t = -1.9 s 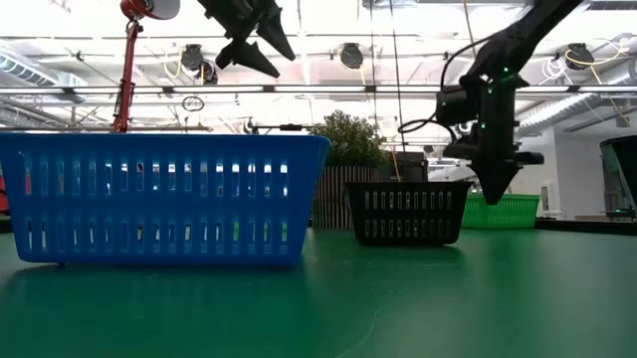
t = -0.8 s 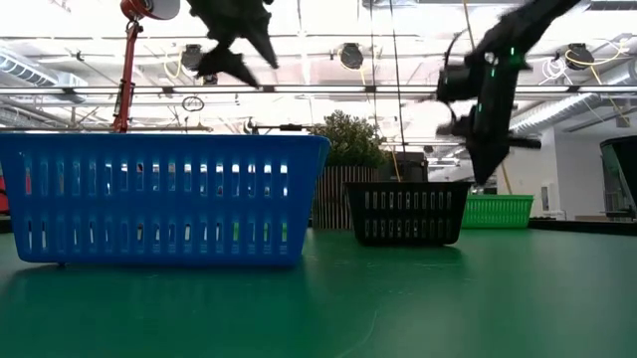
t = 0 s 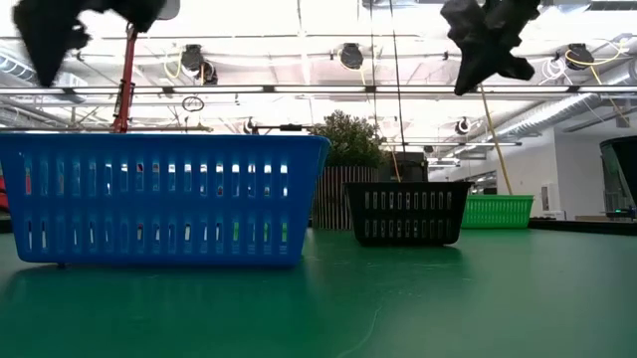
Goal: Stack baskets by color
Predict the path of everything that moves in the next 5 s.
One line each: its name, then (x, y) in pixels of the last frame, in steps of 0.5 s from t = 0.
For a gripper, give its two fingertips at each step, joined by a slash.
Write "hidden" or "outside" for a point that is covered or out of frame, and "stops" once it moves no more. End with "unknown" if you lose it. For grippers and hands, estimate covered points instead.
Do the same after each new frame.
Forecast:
black slotted plastic basket: hidden hidden hidden hidden hidden (8, 42) (135, 58) (262, 75) (348, 85) (356, 84) (371, 58)
robot's left gripper: (45, 89)/(51, 67) outside outside outside outside (22, 48)/(22, 47) (157, 48)/(157, 48) (278, 77)/(278, 76) (321, 77)/(322, 76) (322, 74)/(323, 73) (320, 65)/(335, 43)
robot's right gripper: (456, 91)/(456, 91) (457, 72)/(457, 72) (445, 61)/(445, 61) (441, 59)/(441, 59) (440, 62)/(440, 62) (435, 59)/(435, 59) (398, 15)/(398, 18) outside/(365, 14) (369, 34)/(375, 47) (376, 61)/(377, 63) (387, 54)/(388, 54)

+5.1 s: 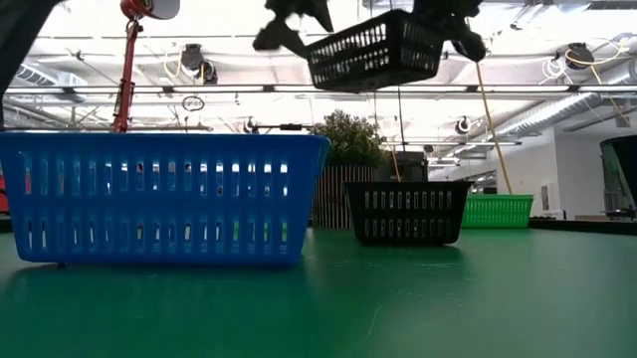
black slotted plastic basket: (374, 52) (381, 65) (388, 79) (395, 92) (398, 128) (401, 164) (407, 195) (410, 206) stops
robot's left gripper: (310, 57)/(330, 29) (253, 11)/outside outside outside (227, 10)/outside (232, 7)/outside (235, 6)/outside (239, 4)/outside stops
robot's right gripper: (395, 53)/(395, 53) (408, 43)/(408, 43) (423, 55)/(423, 56) (432, 95)/(432, 96) (433, 131)/(434, 132) (436, 155)/(437, 156) (437, 167)/(449, 174) (448, 152)/(474, 166) (457, 81)/(481, 99) outside/(504, 14) outside

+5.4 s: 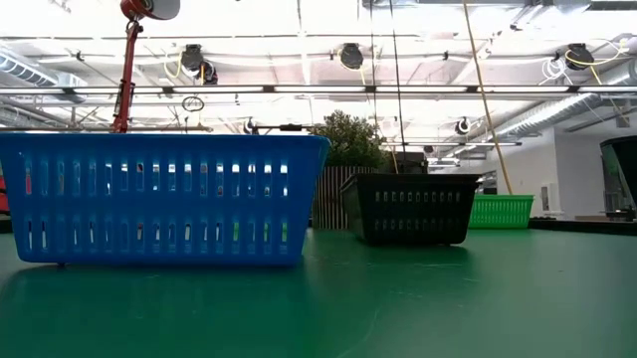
green slotted plastic basket: (262, 213) (262, 213) (262, 213) (262, 213) (262, 213) (262, 213) (262, 213) (262, 204) (265, 160) (270, 104) (279, 41)
robot's left gripper: (241, 0)/outside outside (259, 8)/outside (244, 27)/(240, 18) (250, 126)/(243, 125) (239, 177)/(229, 177) (244, 207)/(236, 209) (238, 208)/(238, 208) (236, 159)/(235, 159) (237, 90)/(237, 89) (252, 18)/(252, 18)

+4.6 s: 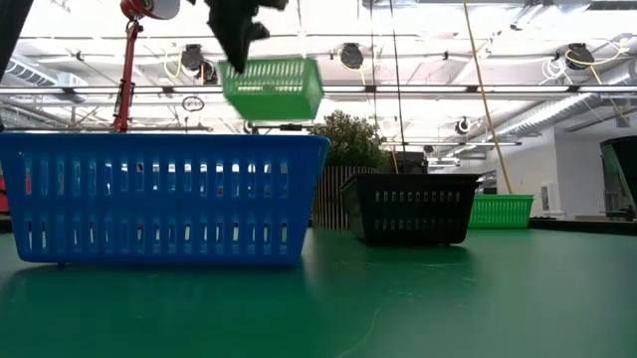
green slotted plastic basket: (272, 88) (280, 30) (292, 9) (306, 13) (316, 20) (319, 24) (322, 26) (332, 27) (376, 17) (420, 12) (443, 32)
robot's left gripper: (242, 74)/(241, 74) (250, 7)/(249, 7) outside (266, 7)/(266, 7) (274, 7)/(273, 7) (278, 8)/(276, 8) (289, 8)/(280, 8) outside outside outside outside
robot's right gripper: outside outside outside outside (341, 17)/(348, 28) (340, 33)/(341, 34) (342, 38)/(342, 38) (344, 39)/(344, 39) (375, 30)/(375, 30) (434, 17)/(434, 17) (443, 22)/(443, 22)

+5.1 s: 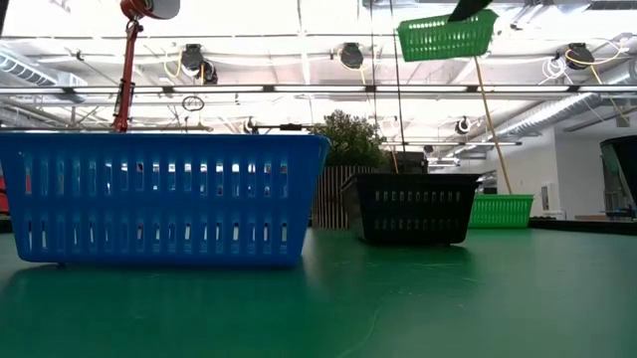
green slotted plastic basket: (446, 37) (421, 21) (407, 29) (393, 36) (383, 39) (381, 42) (385, 42) (397, 40) (421, 67) (437, 93) (452, 121)
robot's left gripper: outside (361, 11)/outside (371, 29)/(374, 26) (361, 40)/(361, 39) (348, 47)/(349, 47) (347, 48)/(348, 48) (350, 46)/(352, 45) (364, 28)/(375, 22) (331, 26)/(352, 12) (336, 32)/(349, 17) (323, 31)/(334, 17)
robot's right gripper: (444, 26)/(444, 26) (422, 8)/(422, 8) (411, 14)/(411, 14) (407, 9)/(414, 8) (415, 9)/(430, 13) (407, 20)/(418, 25) (408, 32)/(411, 33) (423, 39)/(424, 39) (447, 58)/(447, 58) (464, 84)/(464, 84) (478, 115)/(478, 115)

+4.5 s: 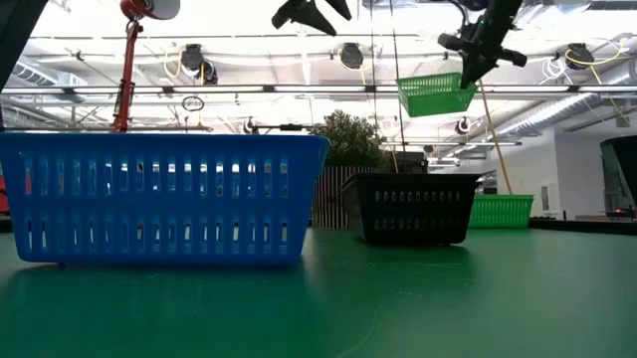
green slotted plastic basket: (437, 93) (452, 121) (467, 149) (479, 169) (486, 178) (488, 190) stops
robot's left gripper: (336, 32)/(349, 17) (323, 31)/(334, 17) (317, 34)/(328, 21) (316, 39)/(327, 27) (314, 43)/(325, 31) (315, 42)/(326, 31) (314, 42)/(326, 31) (320, 39)/(331, 27) (320, 39)/(331, 27) (319, 40)/(330, 29) (316, 45)/(328, 34)
robot's right gripper: (464, 84)/(464, 84) (478, 115)/(478, 115) (496, 133)/(497, 133) (499, 145)/(499, 145) (504, 155)/(504, 155) (497, 159)/(504, 157) (492, 149)/(503, 147) (501, 157)/(502, 156) (503, 162)/(503, 162) stops

